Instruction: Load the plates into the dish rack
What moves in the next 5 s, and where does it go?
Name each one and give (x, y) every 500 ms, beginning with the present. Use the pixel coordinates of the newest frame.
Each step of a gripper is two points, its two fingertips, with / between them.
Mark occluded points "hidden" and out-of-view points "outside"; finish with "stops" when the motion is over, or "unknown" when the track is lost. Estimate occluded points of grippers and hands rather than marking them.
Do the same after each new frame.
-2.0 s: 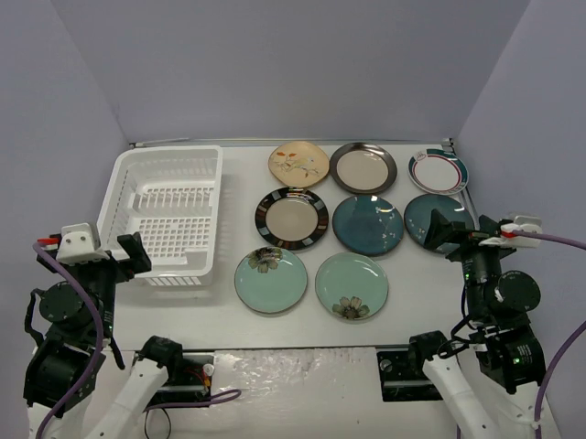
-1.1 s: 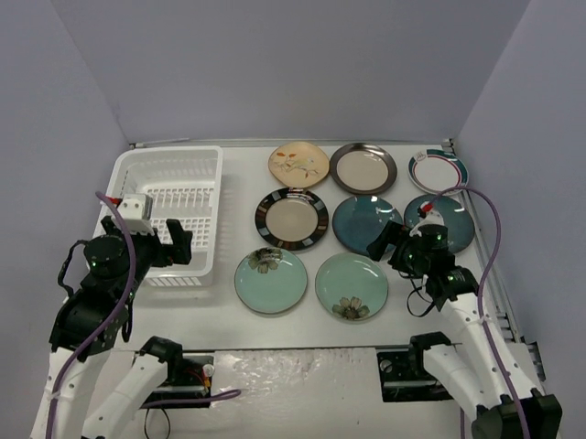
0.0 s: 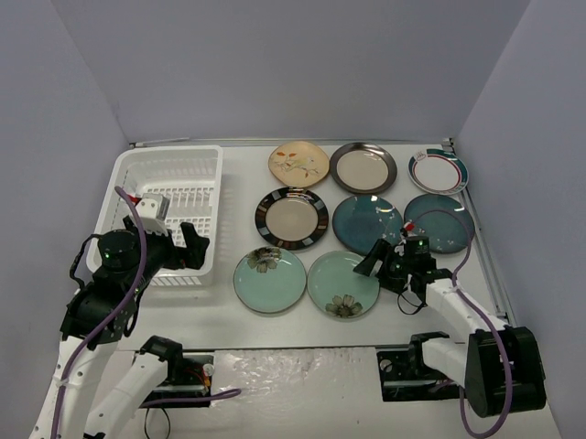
light green flower plate: (343, 284) (337, 281) (330, 276) (334, 268) (330, 252) (323, 238) (316, 224) (310, 226) (272, 202) (179, 171) (130, 169)
light green flower plate: (270, 280) (262, 279) (253, 277) stops
robot's left gripper: (171, 233)/(209, 238) (175, 234)/(212, 239) (191, 230)/(224, 235) (216, 237)/(243, 235) (244, 239)/(269, 235) (270, 230)/(292, 226) (286, 221)/(298, 219) (291, 220)/(294, 220) (257, 210)/(262, 210) (134, 161)/(141, 161) (110, 167)/(116, 168)
robot's right gripper: (355, 270)/(374, 282) (358, 284)/(361, 286) (360, 270)/(362, 271) (364, 264)/(366, 265) (361, 248)/(363, 249) (354, 226)/(355, 227) (351, 221)/(351, 222) (351, 220)/(352, 221) (352, 205)/(371, 209) (337, 218)/(360, 220) (320, 232)/(343, 230)

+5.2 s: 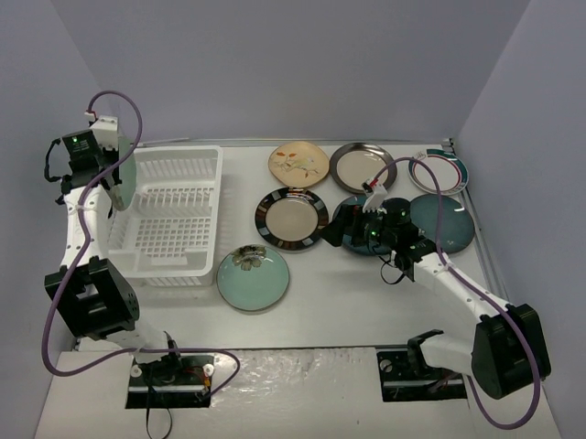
light green flower plate: (123, 173) (130, 175) (130, 176) (135, 187) stops
light green flower plate: (253, 277) (253, 277) (253, 277) (253, 277) (253, 277) (253, 277) (252, 277) (253, 281) (268, 282) (280, 261) (284, 238)
robot's left gripper: (106, 172)/(111, 172) (113, 175)/(118, 176) (114, 176)/(119, 177) (118, 186)/(126, 186) (97, 180)/(132, 177) (94, 177)/(132, 162) (139, 204)/(176, 195) (154, 211)/(188, 203) (171, 215)/(202, 207) (217, 217)/(246, 214) (236, 224)/(263, 220)
robot's right gripper: (319, 232)/(341, 230) (316, 234)/(337, 230) (314, 237)/(335, 232) (309, 242)/(331, 236) (298, 257)/(321, 250) (279, 274)/(298, 268) (270, 272)/(284, 269) (278, 272)/(281, 271) (295, 273)/(297, 273) (314, 258)/(315, 258) (319, 227)/(320, 227)

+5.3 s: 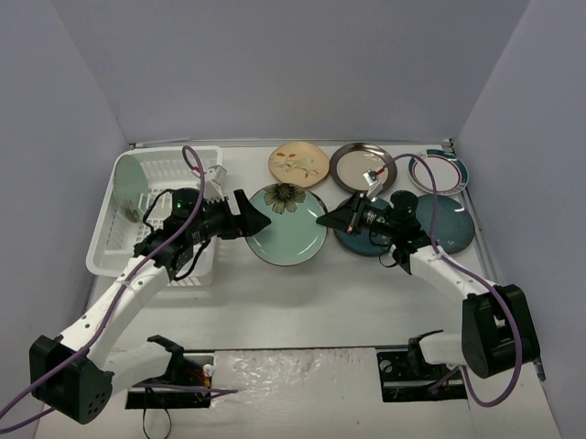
light green flower plate: (286, 224) (288, 218) (283, 228) (212, 174) (158, 167) (151, 175) (145, 184) (140, 187) (139, 187) hidden (139, 187)
robot's left gripper: (246, 221)/(269, 219) (264, 217)/(267, 217) (260, 225)/(264, 225) (196, 172)/(202, 173) (136, 165)/(141, 166) (126, 170)/(132, 172) (130, 177)/(135, 178) (119, 172)/(136, 174) (101, 158)/(138, 158) (133, 165)/(170, 157) (178, 195)/(212, 193)
robot's right gripper: (318, 219)/(319, 219) (318, 214)/(319, 215) (317, 215)/(327, 217) (325, 214)/(344, 213) (324, 217)/(344, 214) (322, 220)/(342, 216) (321, 221)/(341, 216) (321, 221)/(341, 217) (325, 220)/(348, 217) (365, 225)/(389, 240) (383, 239)/(401, 260)

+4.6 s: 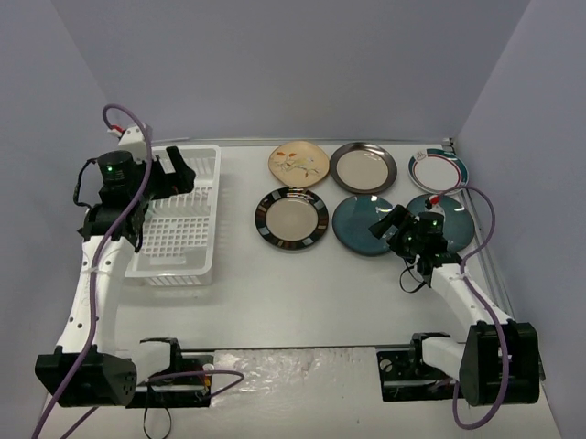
dark teal plate: (368, 225) (368, 225) (367, 225) (364, 226) (355, 220) (335, 208) (317, 200) (305, 205) (288, 213) (201, 158) hidden
robot's left gripper: (157, 178)/(192, 173) (179, 195)/(212, 193) (179, 195)/(213, 193) (180, 194)/(213, 193) (202, 193)/(232, 192) (253, 199)/(279, 198) (282, 200)/(299, 198) (289, 196)/(291, 196) (264, 206)/(267, 206) (164, 152)/(168, 153) (132, 159)/(136, 160)
robot's right gripper: (371, 228)/(394, 246) (381, 235)/(398, 255) (379, 226)/(389, 240) (383, 239)/(385, 241) (385, 236)/(386, 238) (360, 206)/(361, 208) (346, 202)/(347, 203) (345, 201)/(346, 202) (342, 199)/(356, 204) (344, 207)/(362, 211) (343, 207)/(362, 211)

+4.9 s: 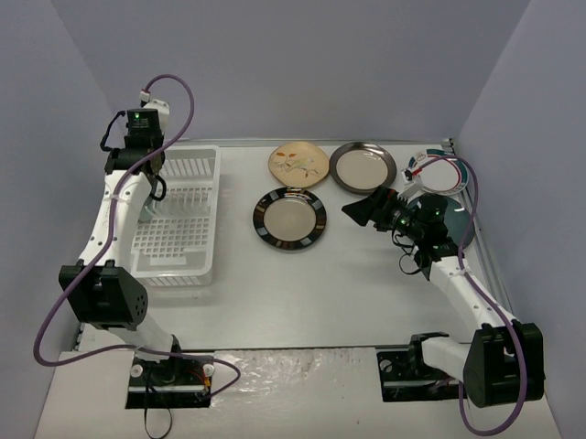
dark teal plate: hidden (150, 171) (149, 180) (145, 185) stops
dark teal plate: (439, 223) (439, 223) (439, 223) (439, 223) (439, 223) (439, 223) (439, 223) (431, 216) (407, 220) (377, 227) (371, 227)
robot's left gripper: (133, 156)/(137, 157) (129, 168)/(133, 169) (134, 174)/(142, 176) (115, 160)/(148, 161) (142, 174)/(179, 166) (176, 204)/(212, 202) (177, 203)/(212, 202) (177, 203)/(212, 203) (176, 203)/(212, 202) (177, 203)/(212, 203) (179, 207)/(215, 207)
robot's right gripper: (343, 207)/(362, 211) (341, 209)/(360, 212) (341, 209)/(360, 212) (346, 210)/(367, 215) (412, 213)/(435, 237) (440, 236)/(455, 264) (449, 232)/(455, 253) (445, 238)/(446, 240) (413, 243)/(414, 246) (395, 241)/(398, 247) (390, 240)/(391, 242)

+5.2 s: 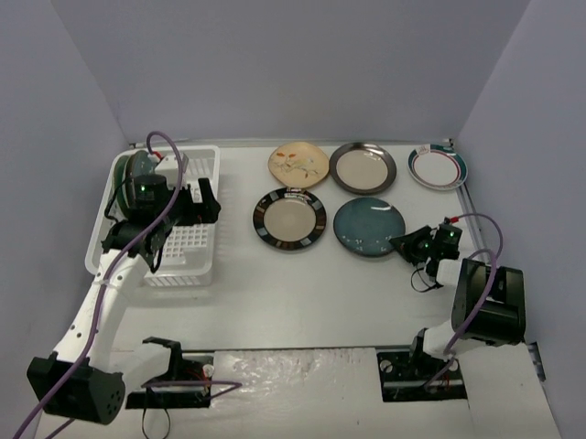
dark teal plate: (369, 227) (370, 218) (336, 207) (307, 202) (301, 210) (270, 208) (207, 184) (159, 167) (153, 173) (155, 184) (152, 186)
robot's left gripper: (184, 206)/(219, 205) (217, 201)/(246, 200) (264, 208)/(291, 207) (276, 194)/(291, 194) (278, 195)/(281, 195) (245, 192)/(248, 192) (151, 154)/(155, 154) (138, 157)/(142, 158) (135, 163)/(139, 164) (135, 165)/(145, 166) (117, 155)/(154, 156)
robot's right gripper: (391, 241)/(393, 243) (395, 228)/(396, 230) (357, 201)/(357, 202) (340, 205)/(340, 206) (338, 205)/(339, 206) (337, 197)/(350, 198) (338, 202)/(356, 202) (338, 203)/(355, 204) (337, 207)/(354, 207) (336, 208)/(353, 208) (328, 217)/(347, 220)

